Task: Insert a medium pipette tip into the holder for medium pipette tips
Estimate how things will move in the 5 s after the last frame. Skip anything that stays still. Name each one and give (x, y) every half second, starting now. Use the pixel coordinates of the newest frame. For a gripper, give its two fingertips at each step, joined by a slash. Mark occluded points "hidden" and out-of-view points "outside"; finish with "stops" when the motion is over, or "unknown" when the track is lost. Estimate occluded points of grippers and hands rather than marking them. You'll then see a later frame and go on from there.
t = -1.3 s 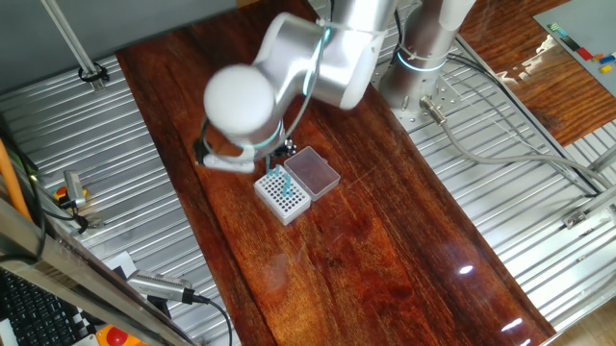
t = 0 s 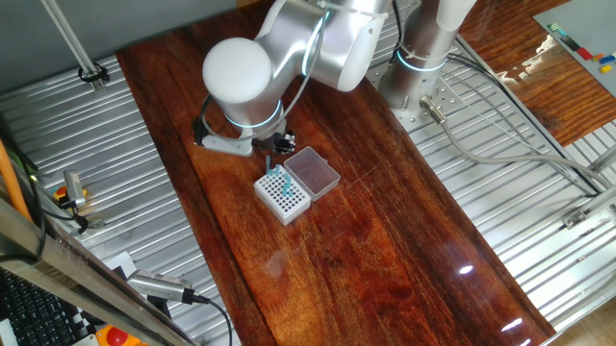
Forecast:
blue pipette tip: (268, 165) (268, 165) (268, 171) hidden hidden (269, 178) stops
gripper: (285, 150)/(262, 146) (284, 151)/(261, 147) (284, 151)/(262, 147) (281, 184)/(279, 184) (282, 187)/(282, 187) (279, 176)/(279, 176) (276, 167)/(276, 167) (276, 167)/(276, 167) (273, 161)/(273, 161) (259, 150)/(259, 150) (260, 149)/(260, 149)

